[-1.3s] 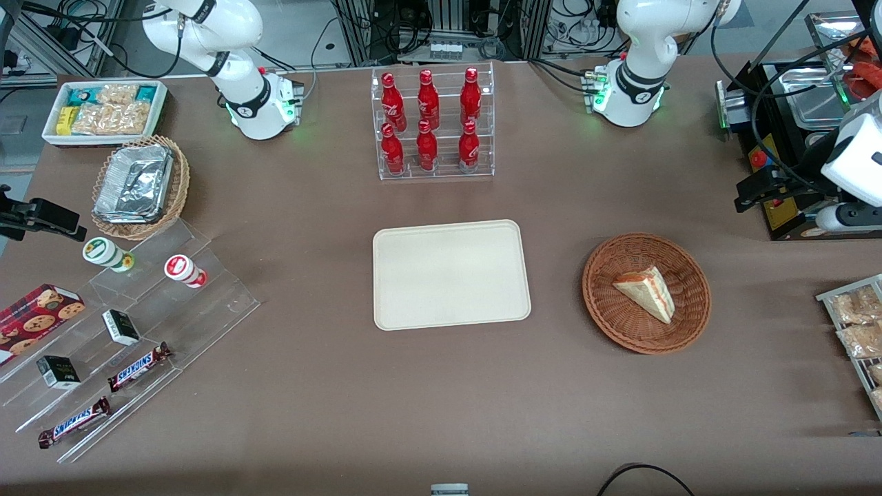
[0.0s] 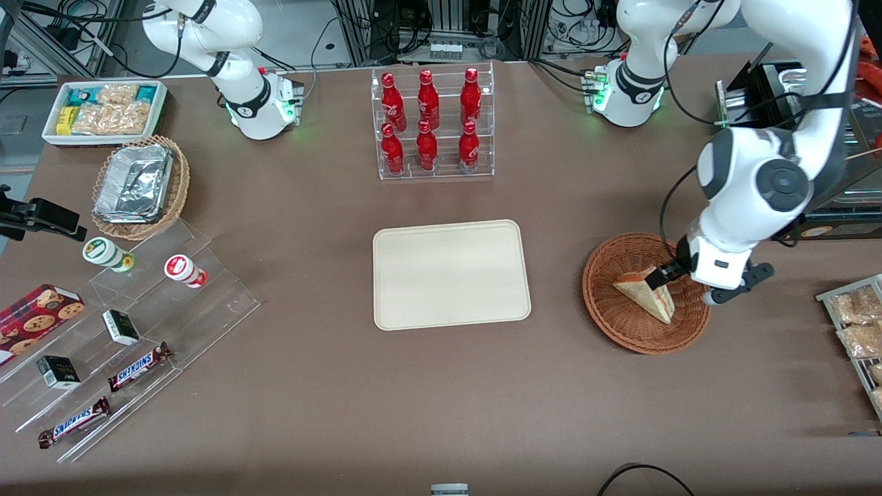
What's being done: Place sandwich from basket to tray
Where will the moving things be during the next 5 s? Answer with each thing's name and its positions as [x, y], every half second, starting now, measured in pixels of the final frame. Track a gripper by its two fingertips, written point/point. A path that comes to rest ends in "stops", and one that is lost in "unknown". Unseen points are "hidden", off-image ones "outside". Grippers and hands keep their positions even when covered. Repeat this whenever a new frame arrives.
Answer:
triangular sandwich: [648, 292] [648, 292] [648, 292] [618, 284] [567, 275] [473, 269] [445, 274] stops
gripper: [653, 286]/[686, 267] [641, 288]/[667, 264] [638, 292]/[653, 275] [655, 284]/[661, 278] [555, 253]/[562, 249] [457, 236]/[463, 235] [441, 254]/[447, 253] [440, 256]/[447, 256] [441, 259]/[454, 258] [424, 262]/[461, 259] [462, 250]/[507, 236]

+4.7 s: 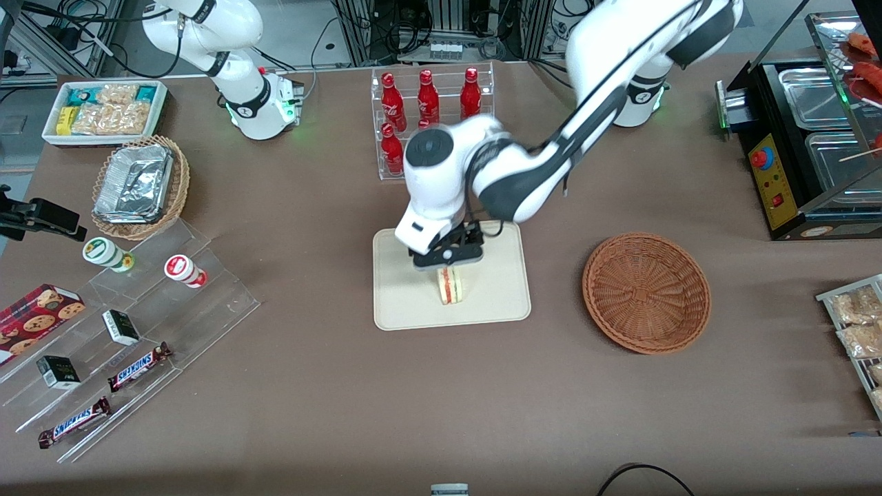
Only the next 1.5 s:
gripper: [428, 259]/[469, 251] [496, 243]/[543, 226] [615, 211]/[671, 199] [718, 192]/[779, 187]

